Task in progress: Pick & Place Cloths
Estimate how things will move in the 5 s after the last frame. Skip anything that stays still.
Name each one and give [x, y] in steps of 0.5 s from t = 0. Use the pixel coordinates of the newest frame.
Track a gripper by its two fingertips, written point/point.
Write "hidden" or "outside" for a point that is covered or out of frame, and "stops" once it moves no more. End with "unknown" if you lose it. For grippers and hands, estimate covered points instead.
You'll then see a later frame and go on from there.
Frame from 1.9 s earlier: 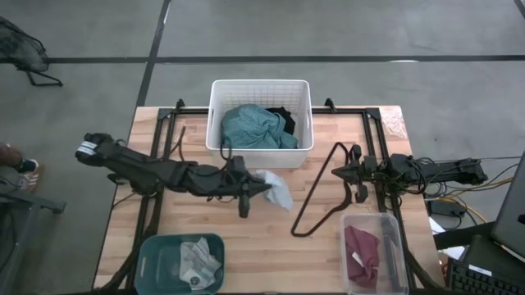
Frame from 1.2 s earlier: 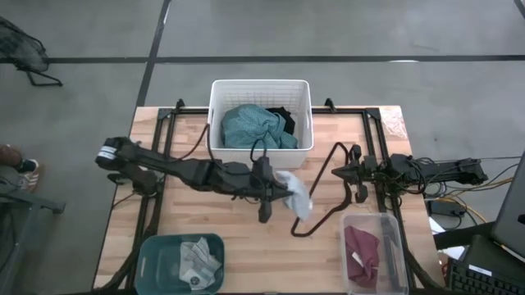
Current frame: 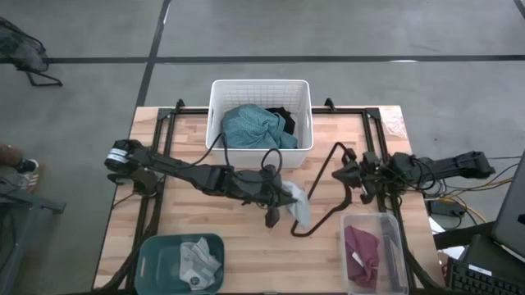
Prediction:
pale blue-white cloth: [297, 202] [297, 203] [294, 205] [292, 207] [316, 216] [347, 226] [365, 238] [365, 246] stops
robot's right gripper: [333, 175]/[333, 174] [315, 199]/[311, 188] [297, 212]/[292, 194] [290, 206]/[288, 202] [307, 198]/[306, 197] [352, 209]/[352, 209] [368, 235]/[368, 234] [364, 254]/[362, 250] [370, 248]/[368, 240] [373, 252]/[368, 245] [332, 217]/[332, 216]

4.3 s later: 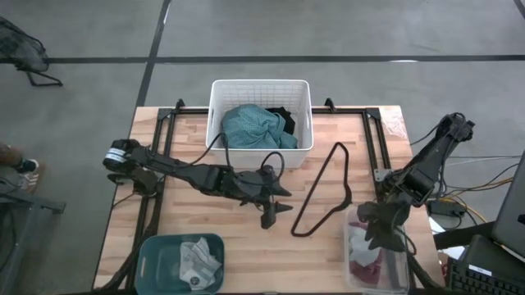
robot's left gripper: [290, 193]/[292, 205] [287, 186]/[290, 195] [280, 198]/[280, 198] [245, 187]/[245, 187] [219, 179]/[219, 180] [209, 179]/[209, 179] [206, 179]/[206, 179] [211, 185]/[211, 186] stops
robot's right gripper: [371, 251]/[367, 243] [349, 229]/[346, 223] [313, 205]/[313, 205] [324, 192]/[324, 192] [337, 183]/[337, 183] [346, 179]/[346, 179] stops

